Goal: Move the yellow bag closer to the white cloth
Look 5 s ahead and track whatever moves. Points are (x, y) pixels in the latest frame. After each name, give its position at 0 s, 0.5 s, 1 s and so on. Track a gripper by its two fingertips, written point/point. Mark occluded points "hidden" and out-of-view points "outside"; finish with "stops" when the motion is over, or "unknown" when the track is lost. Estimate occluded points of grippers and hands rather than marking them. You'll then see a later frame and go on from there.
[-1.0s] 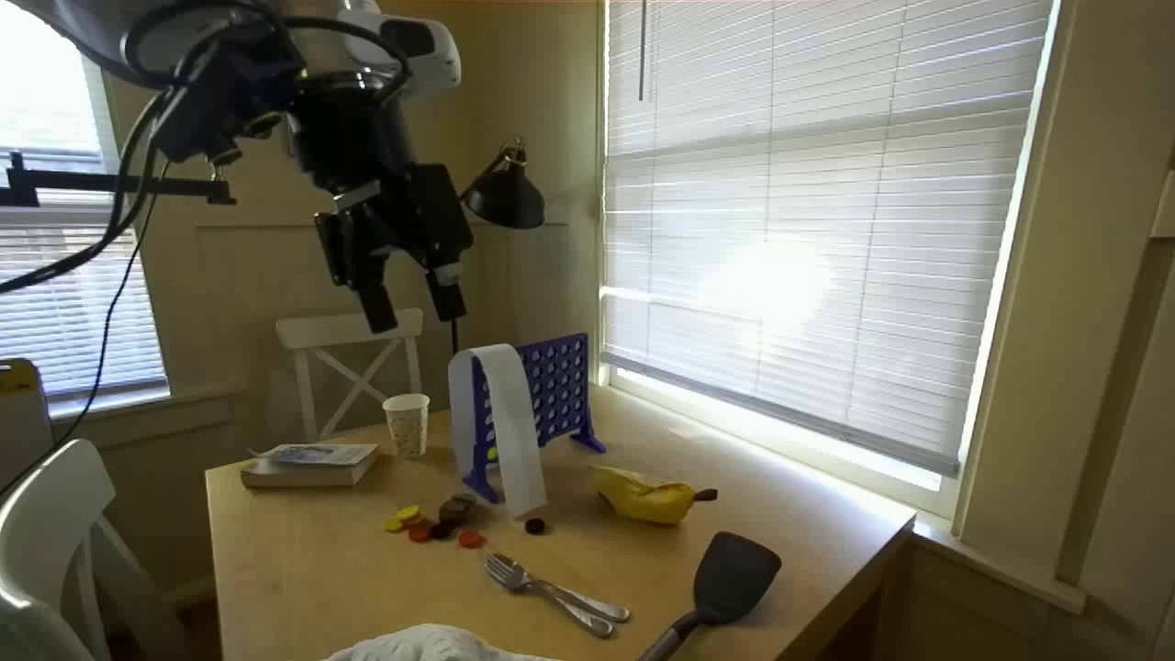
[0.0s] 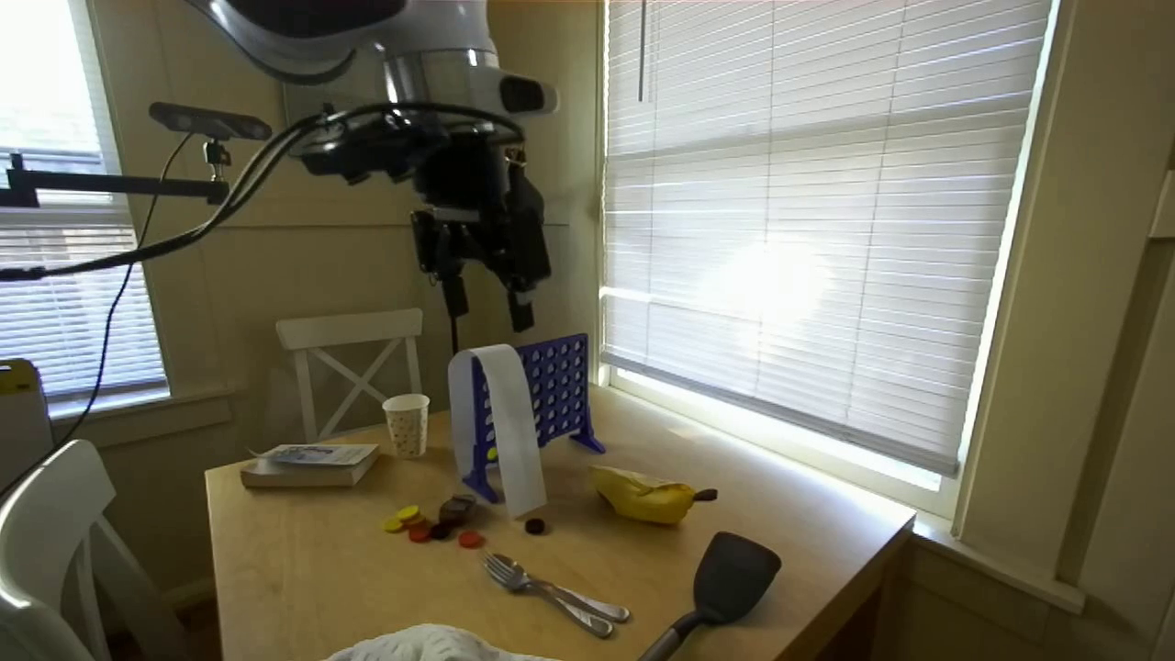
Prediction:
yellow bag: (648, 496) (648, 496) (648, 496) (648, 496) (648, 496) (648, 496) (648, 496) (648, 497) (645, 507) (638, 535) (632, 564)
gripper: (524, 328)/(463, 317) (614, 356)/(561, 328) (679, 407)/(628, 374) (673, 404)/(625, 371) (679, 435)/(637, 399) (720, 480)/(679, 440) (724, 503)/(697, 475) (722, 506)/(718, 500) (702, 531)/(701, 530) (654, 542)/(654, 541) (633, 574)/(632, 573)

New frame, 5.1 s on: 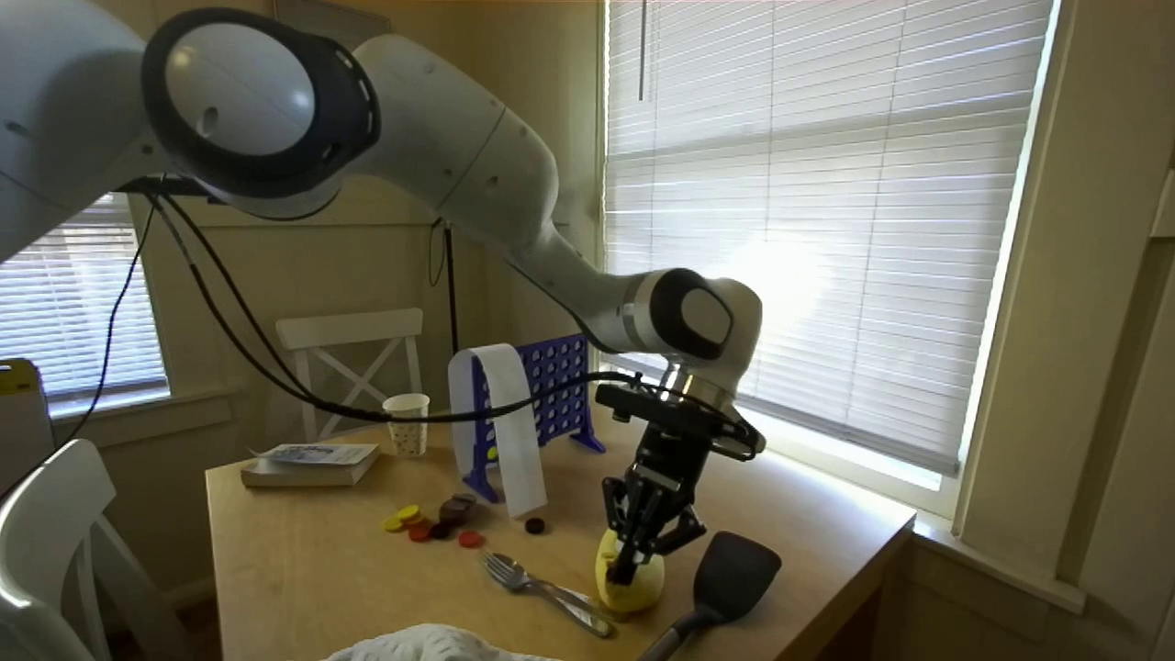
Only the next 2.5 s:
yellow bag: (630, 571) (621, 582) (593, 615) (578, 621) stops
silver fork: (547, 595) (546, 595) (523, 600) stops
silver fork: (558, 588) (553, 590) (529, 597) stops
gripper: (623, 584)/(622, 584) (608, 589)/(606, 589) (556, 625)/(555, 624) (552, 656)/(530, 642) (590, 559)/(525, 530) (566, 498)/(499, 457)

